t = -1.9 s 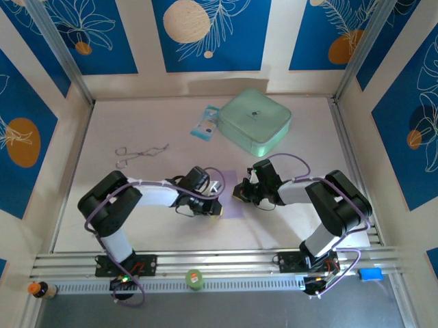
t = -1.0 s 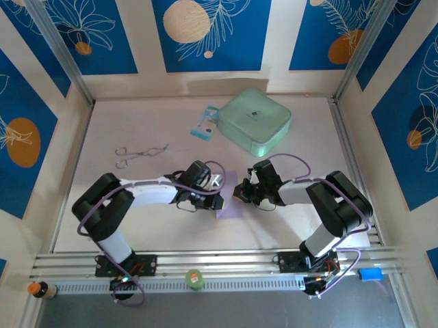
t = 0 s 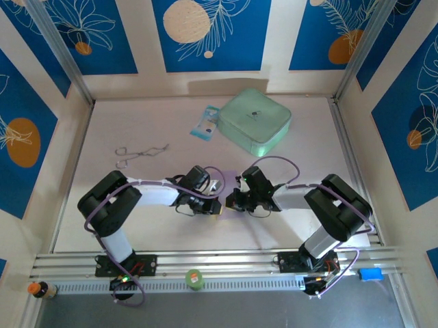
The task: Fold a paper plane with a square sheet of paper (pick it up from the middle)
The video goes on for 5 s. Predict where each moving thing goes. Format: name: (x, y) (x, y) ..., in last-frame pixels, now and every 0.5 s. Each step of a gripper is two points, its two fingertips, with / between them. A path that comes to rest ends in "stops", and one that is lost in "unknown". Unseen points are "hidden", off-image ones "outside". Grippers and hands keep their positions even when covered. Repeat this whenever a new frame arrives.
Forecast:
purple sheet of paper: (227, 194) (227, 194) (227, 194) (227, 194) (228, 194) (229, 195) (229, 195) (229, 195) (229, 194) (230, 191) (239, 188)
robot's left gripper: (220, 213)/(220, 213) (220, 213)/(220, 213) (220, 210)/(221, 210) (220, 203)/(222, 203) (220, 206)/(220, 206) (220, 206)/(221, 206) (220, 206)/(221, 206) (220, 206)/(221, 206) (219, 205)/(221, 205) (215, 191)/(220, 192) (199, 184)/(207, 186)
robot's right gripper: (227, 204)/(227, 204) (238, 191)/(238, 191) (238, 188)/(238, 188) (238, 204)/(245, 208) (237, 209)/(244, 212) (233, 204)/(240, 208) (230, 192)/(237, 197) (233, 190)/(237, 193) (235, 193)/(235, 194) (236, 189)/(236, 189) (242, 185)/(242, 185)

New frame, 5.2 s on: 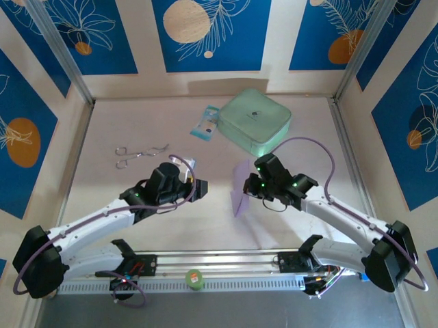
purple sheet of paper: (243, 187) (239, 190) (235, 193) (231, 195) (223, 202) stops
robot's left gripper: (196, 180)/(206, 183) (185, 173)/(207, 178) (165, 178)/(188, 177) (138, 192)/(162, 186) (139, 190)/(163, 185) (166, 192)/(180, 188) (189, 198)/(197, 196) (196, 192)/(203, 190) (198, 194)/(204, 191) (200, 198)/(206, 194) (206, 203)/(212, 200)
robot's right gripper: (247, 187)/(247, 187) (254, 185)/(254, 185) (250, 184)/(250, 184) (233, 194)/(233, 194) (204, 198)/(215, 196) (237, 182)/(243, 185) (245, 199)/(246, 199) (239, 197)/(239, 197) (234, 200)/(234, 200) (231, 202)/(231, 202) (230, 201)/(230, 201)

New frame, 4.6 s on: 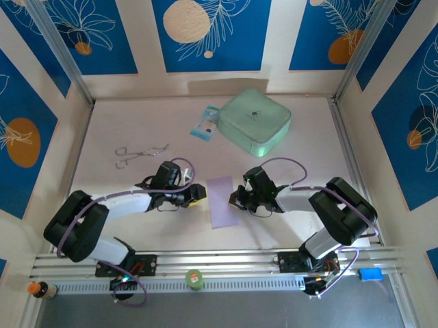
robot's left gripper: (200, 199)/(207, 196) (206, 205)/(212, 202) (207, 206)/(212, 204) (207, 206)/(212, 204) (208, 206)/(213, 204) (210, 206)/(214, 204) (210, 202)/(210, 202) stops
robot's right gripper: (231, 201)/(231, 202) (230, 201)/(230, 201) (230, 201)/(230, 201) (230, 201)/(230, 201) (230, 202)/(230, 202) (230, 202)/(230, 202) (225, 198)/(231, 200) (209, 224)/(216, 213) (210, 224)/(216, 213) (210, 218)/(214, 211) (213, 217)/(215, 213)

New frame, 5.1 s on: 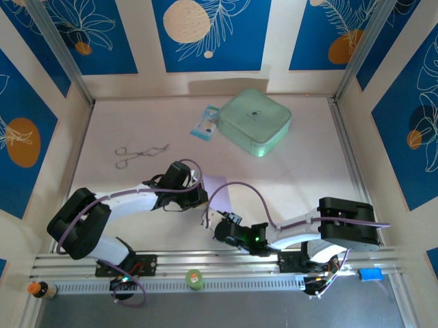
robot's left gripper: (208, 201)/(208, 200) (202, 202)/(207, 200) (192, 191)/(200, 188) (206, 180)/(209, 179) (214, 188)/(215, 188) stops
robot's right gripper: (214, 217)/(215, 214) (215, 212)/(215, 212) (219, 204)/(219, 204) (213, 210)/(213, 210) (213, 212)/(213, 212) (219, 205)/(219, 205) (223, 206)/(223, 206) stops

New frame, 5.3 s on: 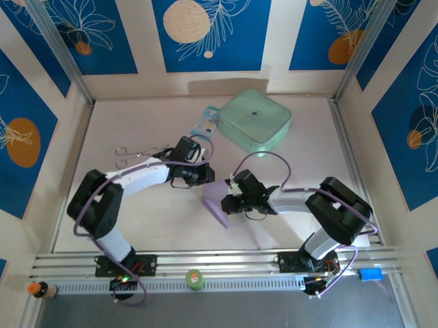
robot's left gripper: (211, 181)/(214, 180) (210, 197)/(210, 197) (213, 203)/(213, 203) (211, 206)/(211, 206) stops
robot's right gripper: (223, 206)/(223, 206) (221, 207)/(221, 207) (221, 207)/(221, 207) (221, 206)/(221, 206) (221, 206)/(221, 206) (219, 201)/(227, 201) (210, 215)/(211, 215) (211, 219)/(212, 219) (214, 222)/(215, 222) (217, 225)/(218, 225) (223, 228)/(224, 228)

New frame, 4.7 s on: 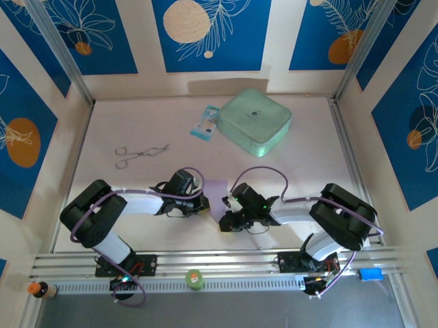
robot's left gripper: (209, 208)/(209, 207) (209, 207)/(209, 207) (209, 208)/(209, 207) (209, 200)/(209, 200) (206, 206)/(206, 206) (201, 202)/(202, 202) (204, 197)/(204, 197) (209, 210)/(210, 210) (205, 206)/(206, 206) (199, 200)/(199, 200) (204, 201)/(205, 201)
robot's right gripper: (220, 228)/(221, 228) (218, 215)/(218, 215) (214, 217)/(215, 217) stops

